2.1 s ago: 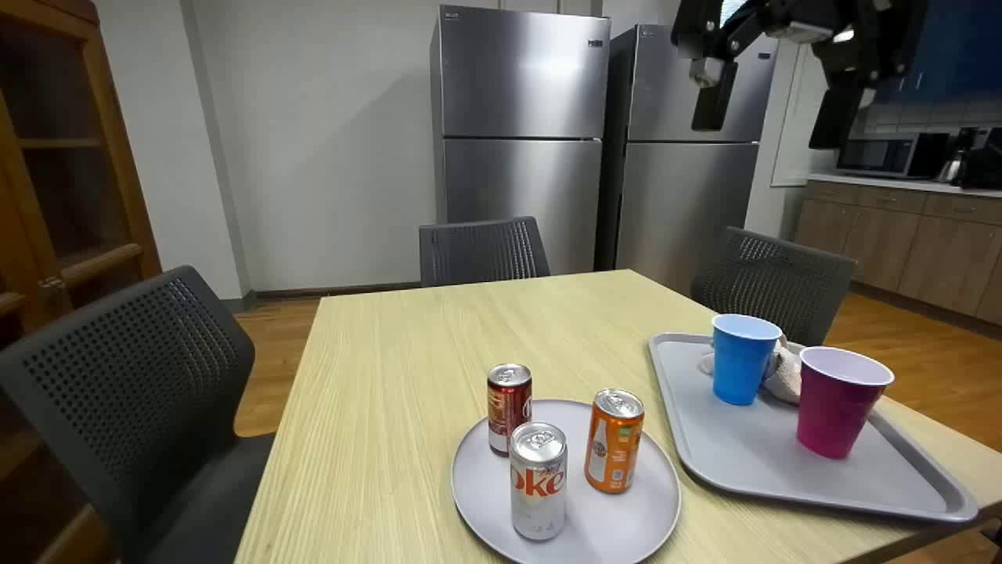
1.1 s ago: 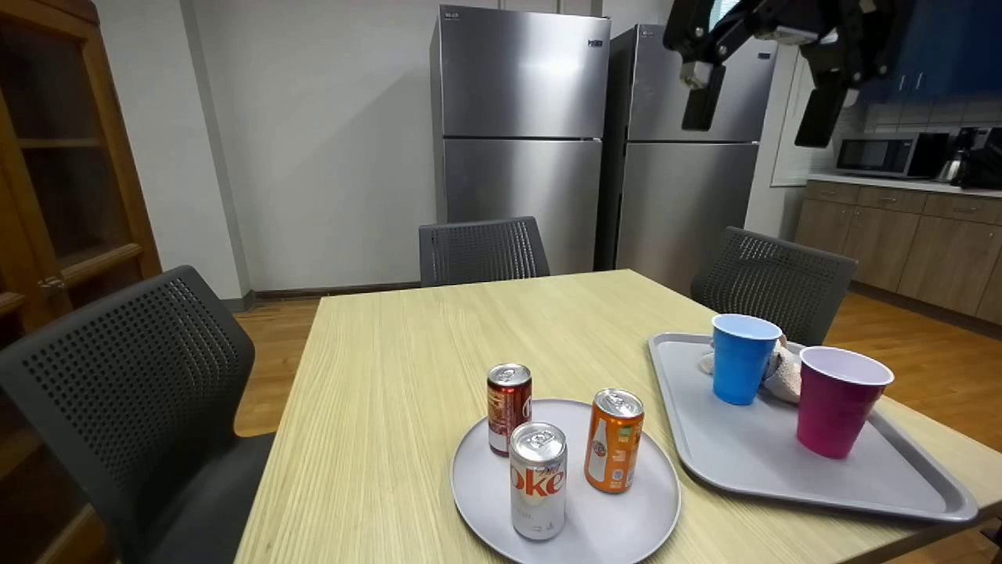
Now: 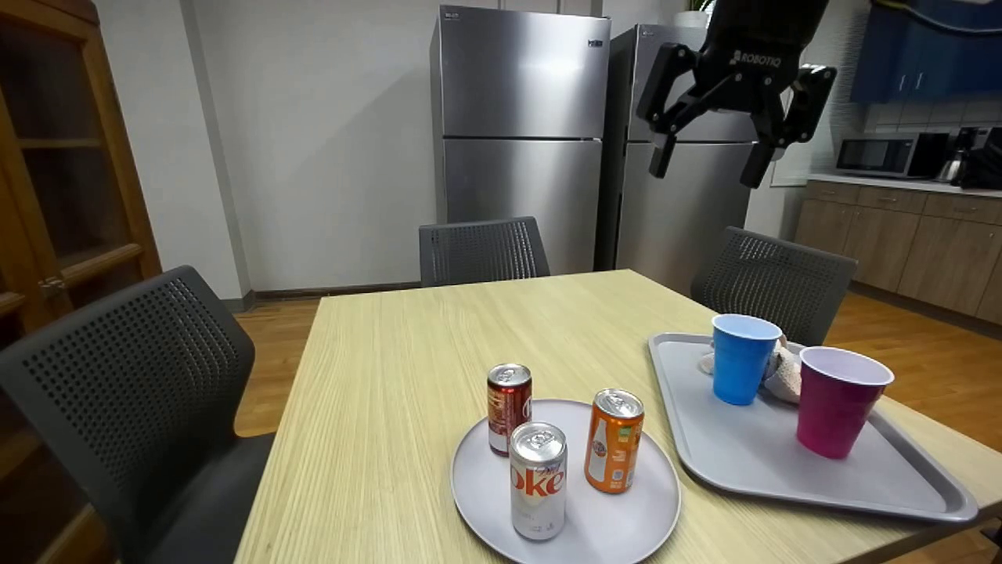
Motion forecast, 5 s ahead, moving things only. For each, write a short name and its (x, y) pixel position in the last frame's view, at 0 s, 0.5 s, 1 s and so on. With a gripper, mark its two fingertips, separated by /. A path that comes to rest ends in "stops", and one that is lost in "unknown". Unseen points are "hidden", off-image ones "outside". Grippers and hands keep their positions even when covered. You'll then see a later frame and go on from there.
gripper: (743, 182)/(660, 175) (753, 195)/(675, 195) (768, 208)/(697, 207) (763, 226)/(697, 225) (742, 252)/(682, 254) (741, 278)/(685, 283) (745, 303)/(690, 308) (749, 325)/(693, 331) (749, 336)/(691, 342) (735, 342)/(706, 345) (729, 339)/(726, 340)

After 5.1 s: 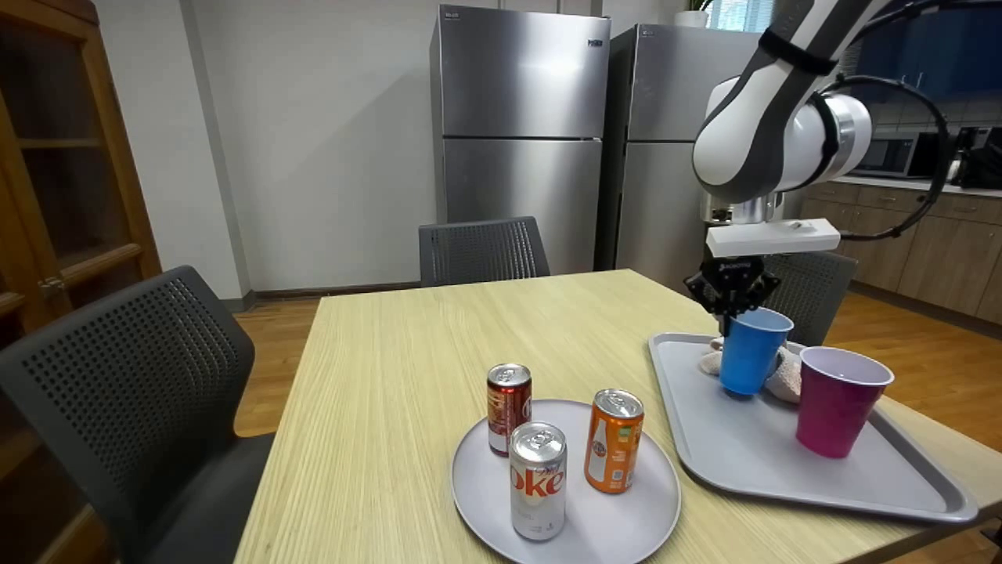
blue plastic cup: (751, 351) (727, 310) (680, 298) (632, 293) (615, 315) (601, 338) (596, 347) stops
gripper: (729, 334)/(726, 334) (707, 295)/(704, 296) (659, 277)/(657, 277) (613, 279)/(611, 279) (590, 308)/(588, 308) (580, 327)/(578, 328) (588, 324)/(565, 329) (595, 282)/(546, 289) (629, 251)/(576, 255) (683, 246)/(626, 249) (746, 262)/(681, 265)

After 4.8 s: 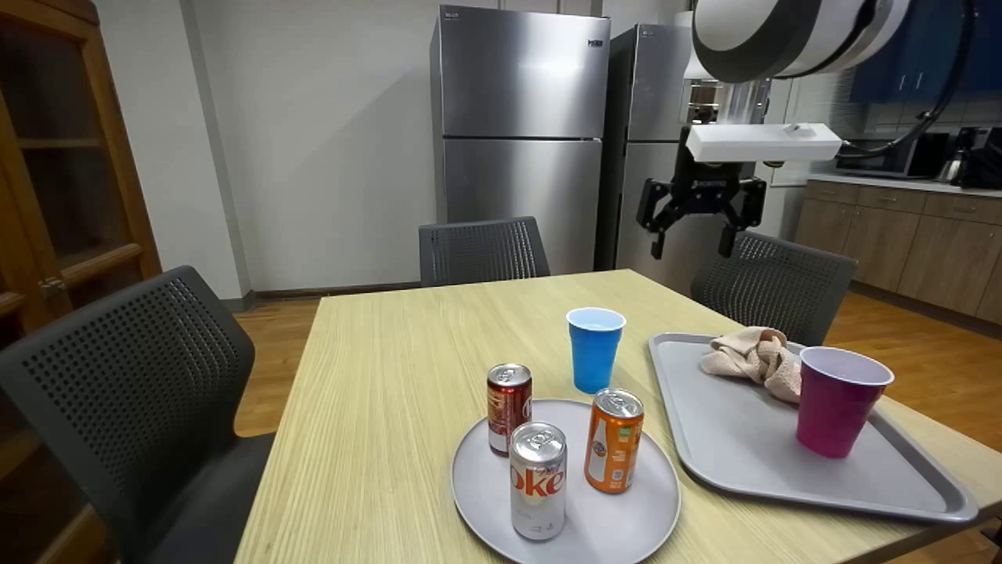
magenta plastic cup: (838, 401) (838, 401) (838, 401) (838, 401) (838, 401) (838, 401) (838, 401) (837, 401) (830, 389) (814, 358) (792, 328)
gripper: (721, 255)/(659, 258) (785, 277)/(716, 281) (847, 316)/(768, 317) (881, 347)/(794, 347) (894, 376)/(804, 375) (876, 371)/(791, 369) (852, 369)/(772, 369) (825, 374)/(770, 374) (807, 377)/(795, 377) (801, 353)/(798, 353) (761, 311)/(759, 311)

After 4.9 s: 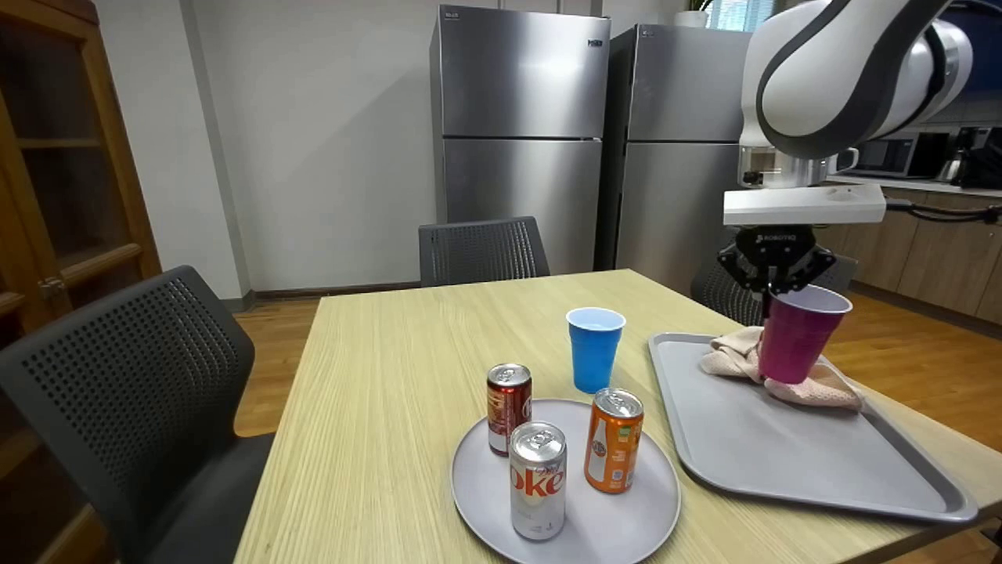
magenta plastic cup: (800, 332) (744, 299) (687, 289) (652, 297) (639, 309) (631, 320) (627, 325) stops
gripper: (768, 315)/(766, 315) (716, 282)/(714, 282) (663, 276)/(662, 276) (627, 287)/(625, 287) (614, 298)/(613, 298) (610, 309)/(609, 309) (617, 311)/(598, 312) (625, 295)/(580, 294) (628, 266)/(579, 264) (659, 250)/(606, 250) (720, 258)/(662, 259)

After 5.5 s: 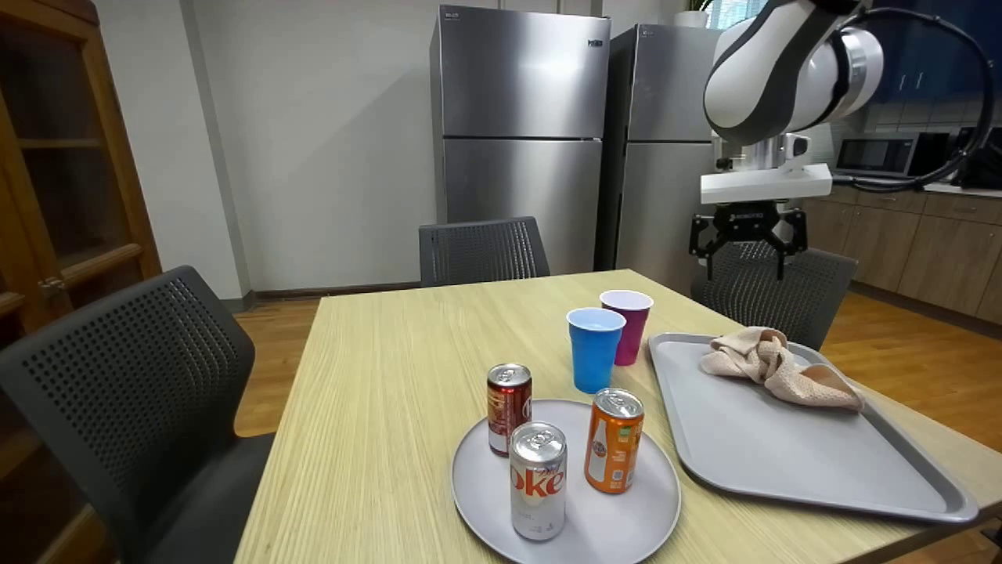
beige cloth: (778, 370) (778, 370) (778, 370) (778, 370) (778, 370) (778, 370) (778, 370) (778, 370) (779, 370) (777, 364) (760, 349)
gripper: (776, 277)/(713, 280) (810, 292)/(743, 295) (812, 294)/(744, 297) (808, 303)/(741, 302) (809, 315)/(744, 312) (797, 334)/(736, 330) (790, 345)/(732, 342) (790, 356)/(735, 353) (773, 359)/(751, 358) (762, 353)/(756, 352) (751, 326)/(745, 325)

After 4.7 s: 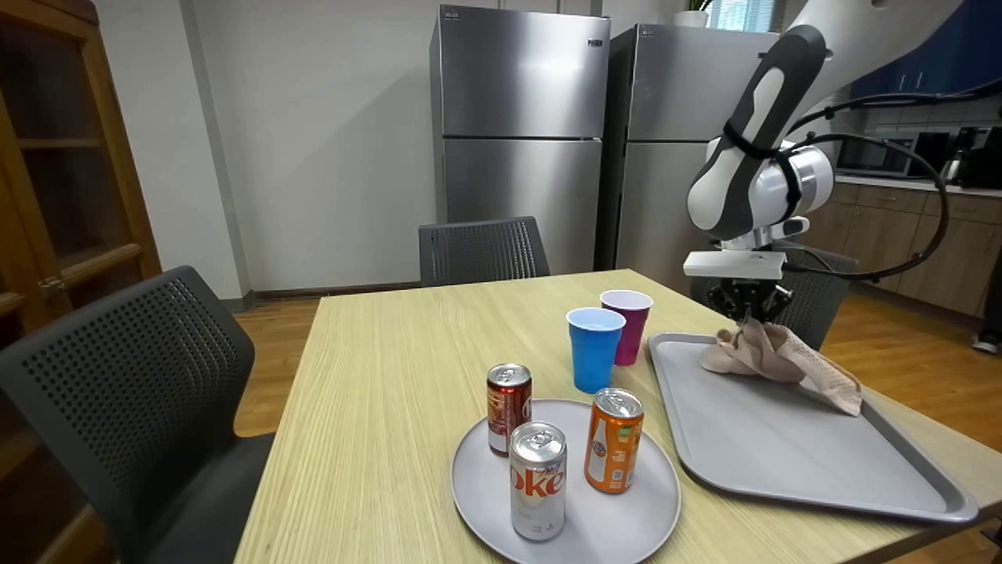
beige cloth: (777, 360) (747, 337) (720, 309) (698, 291) (682, 288) (670, 287) (666, 295) (668, 309) (669, 318) stops
gripper: (758, 341)/(752, 340) (742, 314)/(736, 313) (718, 285)/(713, 284) (698, 268)/(693, 267) (682, 266)/(678, 265) (673, 267)/(669, 266) (667, 267)/(663, 266) (668, 283)/(660, 280) (674, 273)/(645, 265) (672, 256)/(636, 246) (666, 240)/(627, 233)

